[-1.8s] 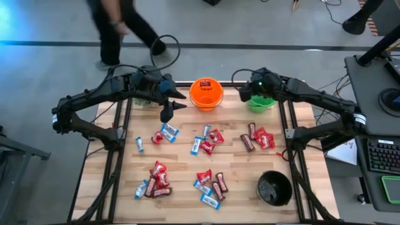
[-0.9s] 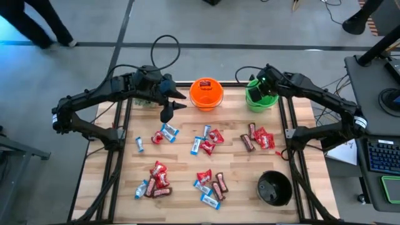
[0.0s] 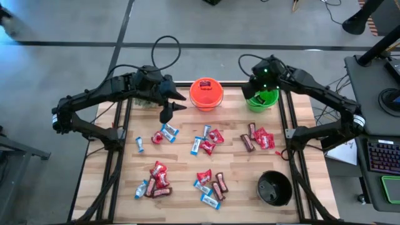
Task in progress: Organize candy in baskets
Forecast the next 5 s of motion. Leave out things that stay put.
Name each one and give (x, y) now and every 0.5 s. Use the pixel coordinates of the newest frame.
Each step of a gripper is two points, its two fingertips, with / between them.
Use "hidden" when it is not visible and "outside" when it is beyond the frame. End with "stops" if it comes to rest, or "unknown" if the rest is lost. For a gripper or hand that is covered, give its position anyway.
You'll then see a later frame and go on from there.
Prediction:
robot's left gripper: (186, 101)/(186, 108) (186, 101)/(186, 108) (181, 101)/(181, 109) (173, 102)/(173, 110) (163, 103)/(162, 111) stops
robot's right gripper: (245, 84)/(247, 83) (241, 94)/(248, 90) (248, 113)/(254, 110) (255, 124)/(263, 120) (260, 136)/(269, 132) (262, 138)/(270, 137) (262, 140)/(270, 139) (262, 140)/(270, 140) (263, 142)/(272, 141) (264, 143)/(270, 143) (268, 142)/(268, 142)

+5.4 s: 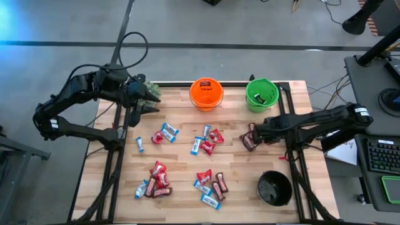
red candy packet: (268, 138) (269, 139) hidden hidden hidden hidden hidden hidden (270, 193) stops
robot's left gripper: (161, 102)/(160, 110) (160, 103)/(159, 111) (158, 104)/(157, 112) (158, 104)/(157, 112) (159, 104)/(158, 112) (159, 104)/(158, 112) (159, 104)/(158, 112) (159, 104)/(158, 112) (158, 104)/(157, 112) (164, 104)/(165, 111) (166, 110)/(168, 116)
robot's right gripper: (267, 140)/(268, 140) (268, 140)/(268, 140) (271, 153)/(272, 153) (277, 178)/(277, 178) (279, 188)/(279, 187) (278, 188)/(279, 188) (281, 187)/(281, 187) (279, 190)/(280, 190) (277, 191)/(282, 187) (256, 167)/(261, 162) (263, 148)/(269, 143)

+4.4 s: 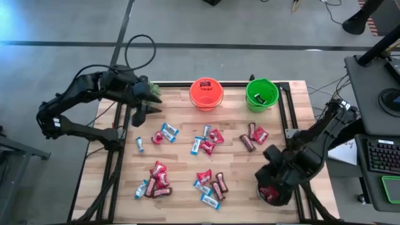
robot's left gripper: (163, 103)/(162, 111) (167, 109)/(168, 116) (162, 109)/(165, 117) (154, 122)/(158, 130) (153, 152)/(155, 161) (155, 170)/(156, 179) (157, 179)/(158, 189) (160, 185)/(161, 195) stops
robot's right gripper: (259, 171)/(264, 166) (261, 152)/(266, 147) (264, 135)/(269, 129) (268, 126)/(273, 121) (266, 127)/(271, 122) (263, 131)/(268, 126) (261, 134)/(266, 129) (260, 135)/(265, 130) stops

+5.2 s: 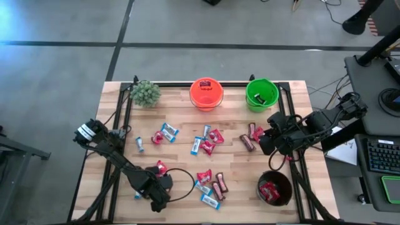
brown candy bar: (162, 191) (165, 183) (168, 175) (169, 155) (168, 117) (168, 90) (168, 76) (165, 68) (159, 61) stops
robot's left gripper: (160, 190)/(160, 194) (161, 196)/(161, 197) (166, 188)/(166, 188) (171, 156)/(171, 156) (170, 117)/(170, 117) (171, 89)/(171, 89) (171, 80)/(171, 80) (168, 69)/(168, 69) (162, 62)/(162, 62) (164, 60)/(164, 60) (165, 60)/(165, 60)
robot's right gripper: (259, 137)/(264, 132) (259, 137)/(263, 132) (251, 143)/(255, 138) (242, 134)/(246, 128) (241, 112)/(247, 107) (239, 94)/(245, 89) (234, 79)/(239, 75) (225, 70)/(228, 67) (221, 62)/(225, 58) (224, 51)/(228, 49) (222, 52)/(229, 50)

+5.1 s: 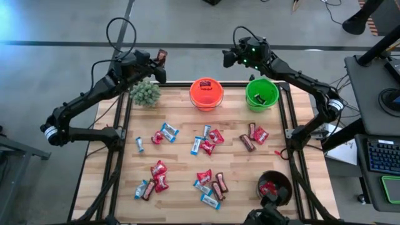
brown candy bar: (161, 58) (158, 51) (163, 50) (171, 55) (175, 57) (181, 61) (182, 63) (184, 65) (190, 67) (199, 67) (208, 67)
robot's left gripper: (164, 59)/(164, 59) (157, 49)/(157, 49) (168, 49)/(168, 49) (175, 55)/(175, 55) (179, 58)/(179, 59) (185, 62)/(185, 62) (186, 65)/(187, 65) (189, 69)/(189, 69) (191, 70)/(191, 71) (191, 69)/(191, 72) (189, 70)/(189, 74)
robot's right gripper: (224, 50)/(231, 48) (237, 41)/(244, 40) (230, 41)/(236, 40) (214, 48)/(218, 45) (205, 57)/(209, 52) (193, 67)/(197, 61) (185, 67)/(189, 62) (183, 66)/(186, 60) (185, 66)/(185, 65) (187, 65)/(187, 64) (206, 67)/(206, 66)

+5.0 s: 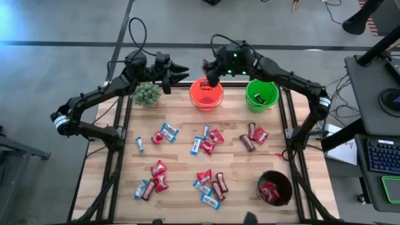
brown candy bar: (208, 67) (238, 76) (255, 85) (259, 90) (262, 95) (262, 99) hidden hidden hidden hidden hidden
robot's left gripper: (189, 70)/(189, 74) (189, 72)/(189, 77) (189, 72)/(189, 77) (189, 72)/(189, 77) (189, 72)/(189, 77) (187, 83)/(186, 87) (178, 88)/(176, 93) (171, 91)/(169, 97) (165, 96)/(163, 101) (162, 101)/(158, 106) (149, 100)/(149, 107)
robot's right gripper: (206, 67)/(206, 66) (236, 75)/(236, 74) (255, 81)/(256, 81) (261, 87)/(262, 85) (260, 89)/(264, 85) (253, 95)/(257, 92) (240, 111)/(243, 107) (231, 116)/(233, 112) (225, 125)/(228, 120) stops

